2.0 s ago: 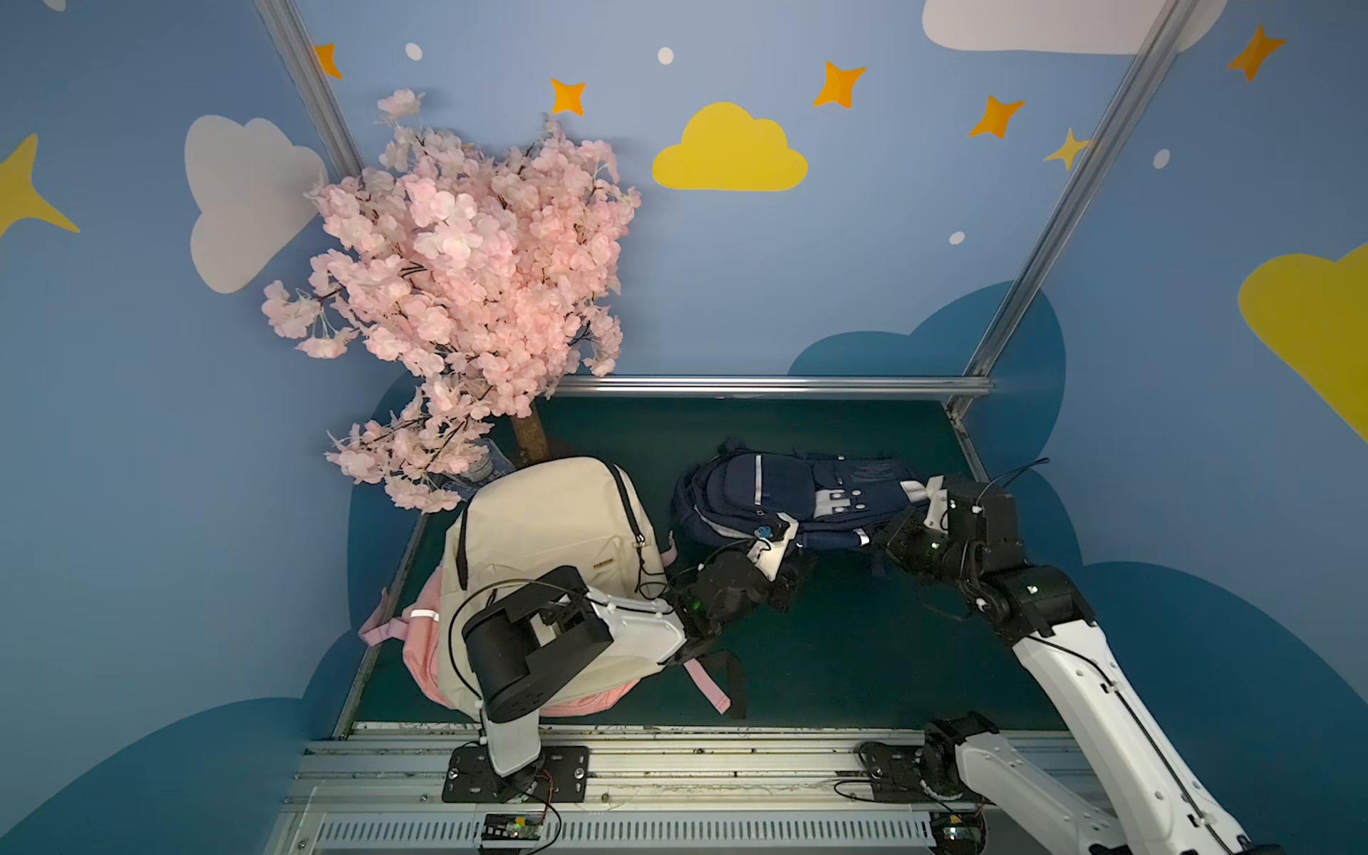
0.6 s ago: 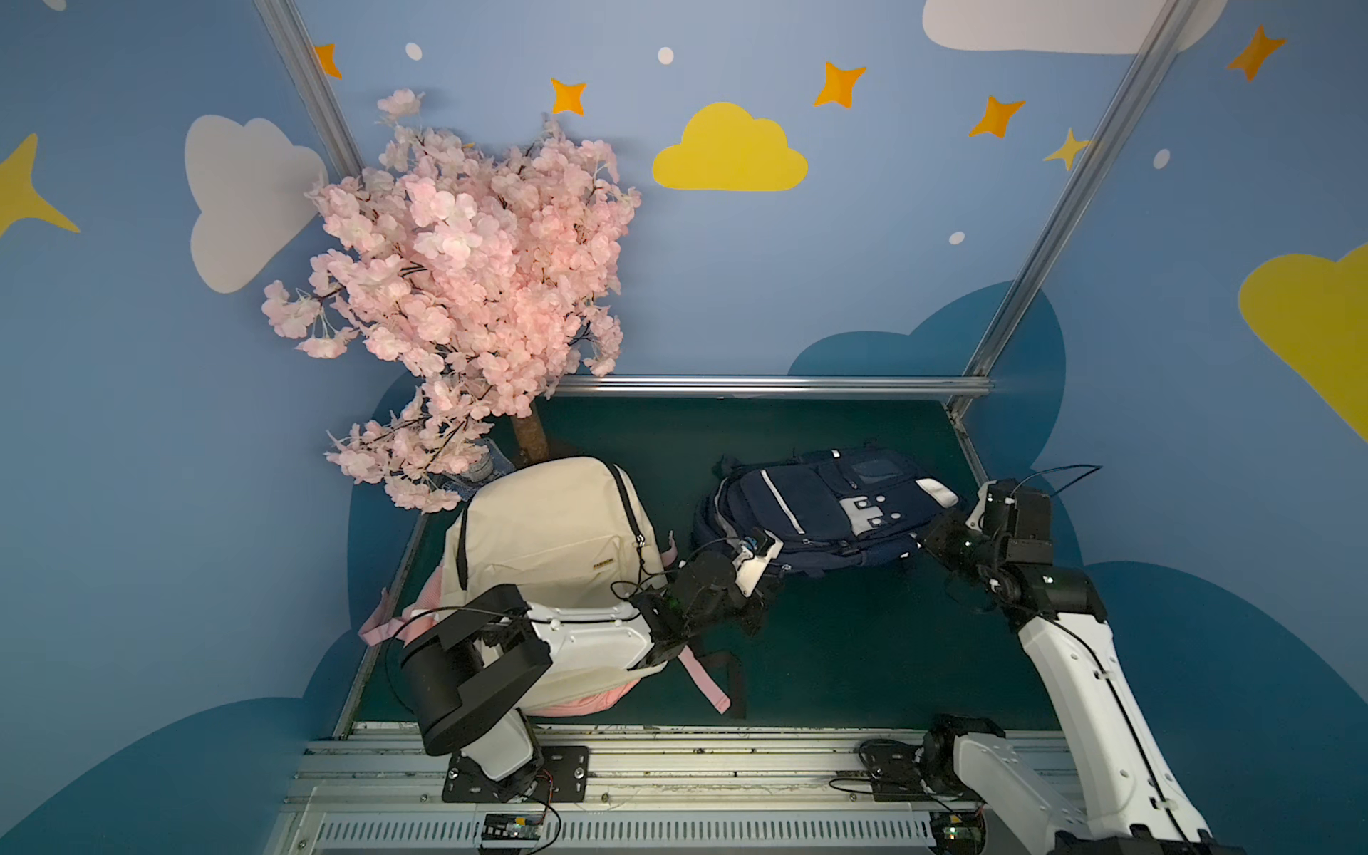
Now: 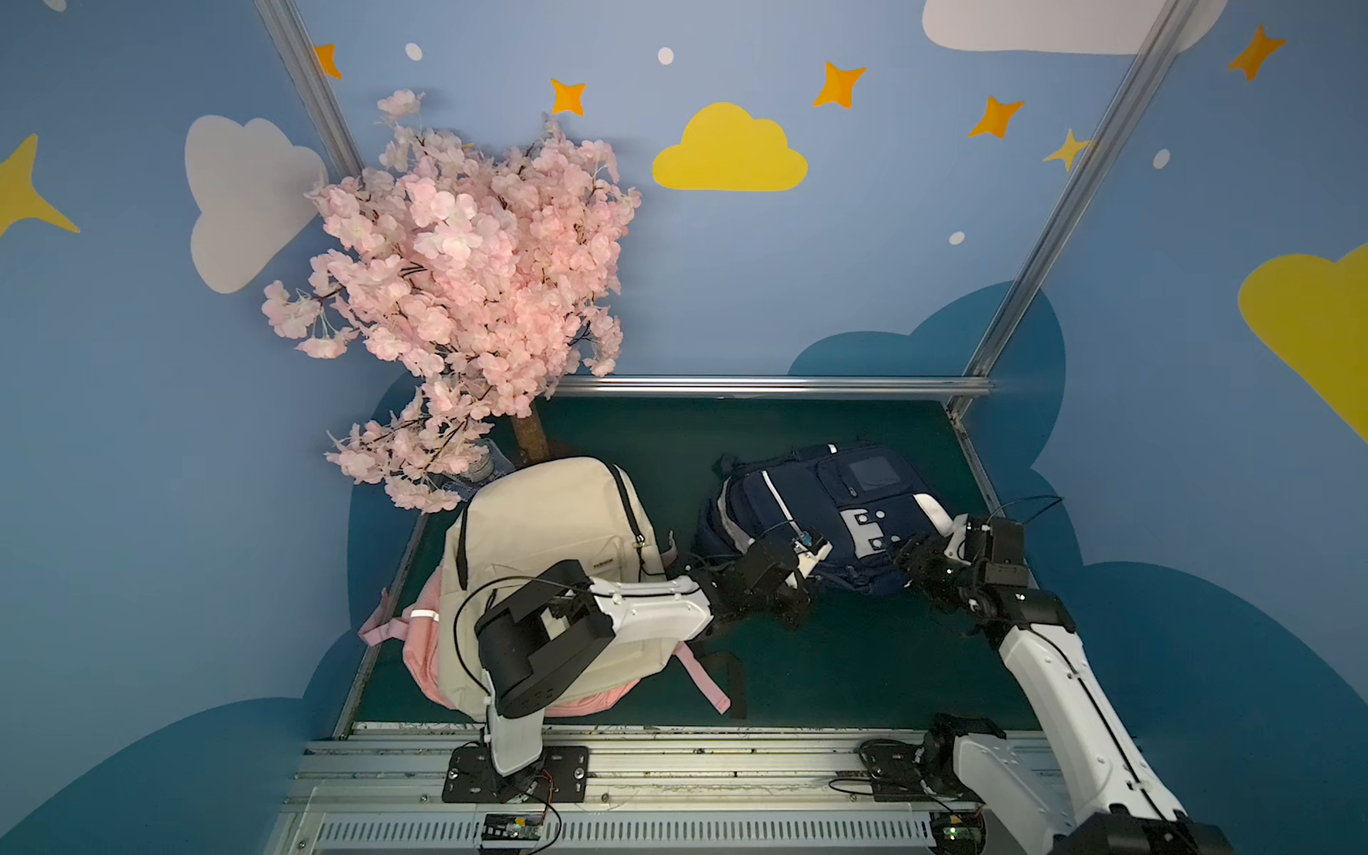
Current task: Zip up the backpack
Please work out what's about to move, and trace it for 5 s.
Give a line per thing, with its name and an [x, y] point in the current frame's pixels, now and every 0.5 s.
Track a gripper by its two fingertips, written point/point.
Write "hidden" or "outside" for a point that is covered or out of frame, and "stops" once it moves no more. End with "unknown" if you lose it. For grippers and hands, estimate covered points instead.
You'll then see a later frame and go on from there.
navy blue backpack: [825, 519] [827, 522] [825, 523] [849, 525] [860, 527] [866, 528] [870, 529] [861, 531] [852, 535] [851, 541] [853, 549]
robot's left gripper: [816, 588]/[817, 589] [815, 594]/[816, 595] [820, 613]/[821, 613] [793, 607]/[793, 608] [813, 592]/[814, 593] [820, 609]/[821, 610] [777, 586]/[778, 587] [756, 571]/[757, 571] [764, 573]/[765, 574] [759, 574]/[760, 575] [738, 539]/[739, 540]
robot's right gripper: [889, 547]/[914, 573] [888, 567]/[916, 600] [850, 589]/[865, 611] [896, 582]/[899, 587] [883, 565]/[904, 590] [856, 599]/[859, 603] [887, 594]/[887, 595] [838, 565]/[869, 575] [784, 583]/[807, 577] [780, 605]/[780, 605] [787, 615]/[788, 615]

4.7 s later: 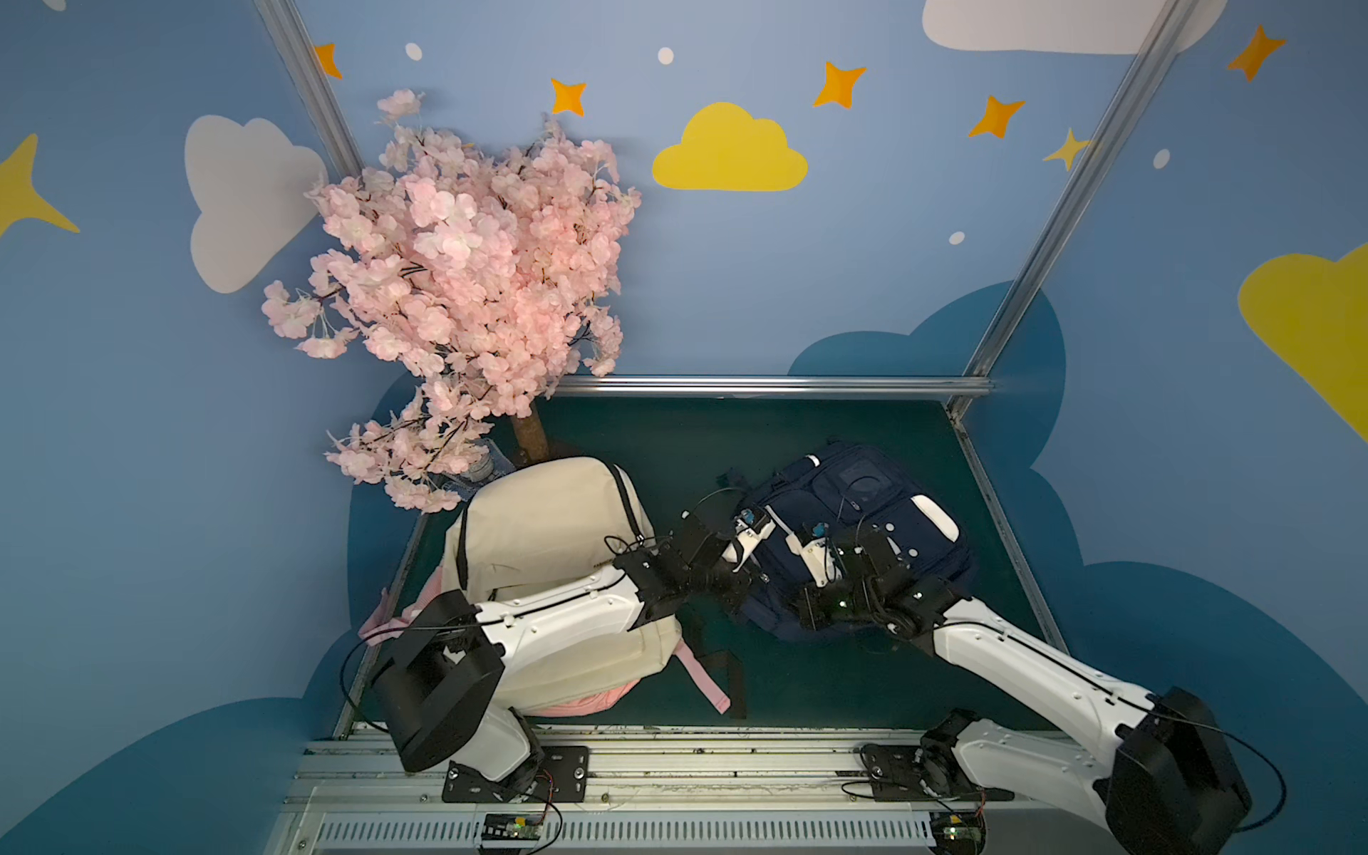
navy blue backpack: [851, 543] [855, 554] [859, 564] [863, 575] [863, 570] [862, 565] [862, 539] [862, 506] [855, 506] [851, 505] [849, 517]
robot's left gripper: [756, 566]/[756, 567] [735, 531]/[736, 532] [780, 559]/[781, 560] [760, 526]/[760, 526] [765, 504]/[766, 504] [738, 484]/[765, 491] [684, 488]/[730, 504] [744, 499]/[788, 538] [773, 508]/[804, 552] [782, 527]/[795, 544] [777, 483]/[780, 486]
robot's right gripper: [781, 601]/[781, 601] [793, 619]/[794, 619] [773, 612]/[788, 607] [782, 616]/[783, 616] [782, 628]/[782, 628] [790, 617]/[790, 616] [845, 464]/[846, 465] [874, 403]/[874, 403] [880, 398]/[880, 398] [885, 399]/[885, 399] [933, 388]/[933, 388]

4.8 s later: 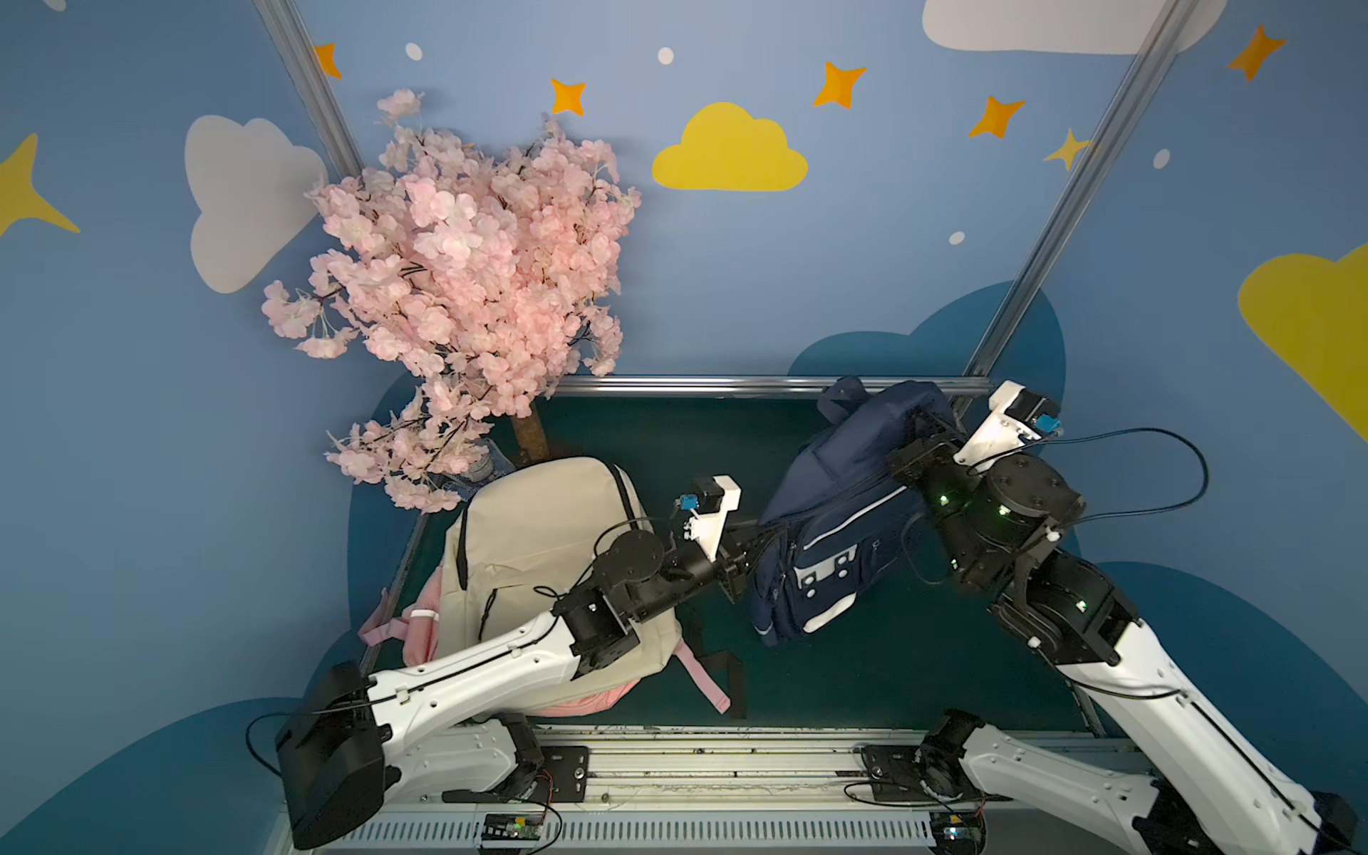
navy blue backpack: [849, 511] [849, 526] [850, 540] [867, 548] [908, 543] [920, 552] stops
cream backpack: [556, 588] [556, 588] [556, 588] [556, 588] [556, 588] [556, 588] [556, 588] [556, 588] [556, 587] [568, 580] [631, 555]
robot's left gripper: [776, 516]/[779, 520] [768, 468]/[770, 469] [747, 501]/[749, 501] [774, 487]/[776, 487] [824, 480]/[826, 480] [798, 479]/[840, 483] [619, 501]/[675, 501] [447, 584]/[497, 544] [432, 614]/[463, 566] [461, 587]/[468, 578] [519, 556]/[519, 556]
robot's right gripper: [916, 408]/[916, 408] [903, 406]/[904, 406] [884, 442]/[920, 457] [849, 585]/[877, 602] [912, 564]/[931, 596] [911, 553]/[939, 581] [785, 556]/[817, 560] [662, 560]/[692, 556] [635, 568]/[664, 566] [632, 572]/[634, 571] [685, 542]/[687, 541]

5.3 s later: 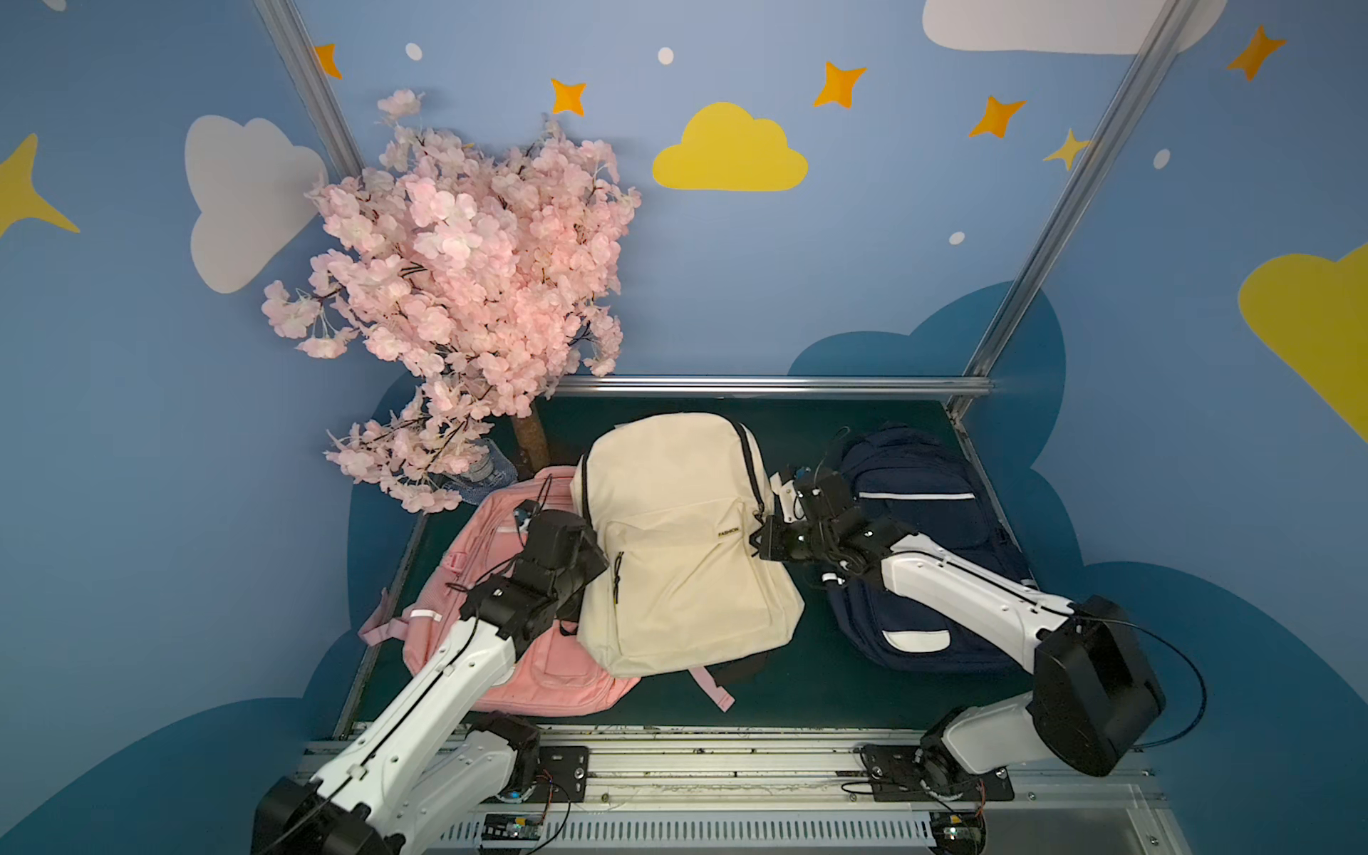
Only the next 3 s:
cream backpack: [682, 547] [750, 549] stops
robot's left gripper: [592, 550]/[593, 550] [664, 538]/[665, 538] [650, 537]/[676, 527] [563, 520]/[611, 498] [525, 550]/[577, 527] [506, 542]/[560, 530] [525, 529]/[576, 528]
robot's right gripper: [752, 537]/[754, 538] [818, 553]/[820, 554] [812, 538]/[837, 547] [834, 512]/[868, 521] [773, 562]/[804, 567] [844, 502]/[894, 507] [881, 529]/[931, 534]

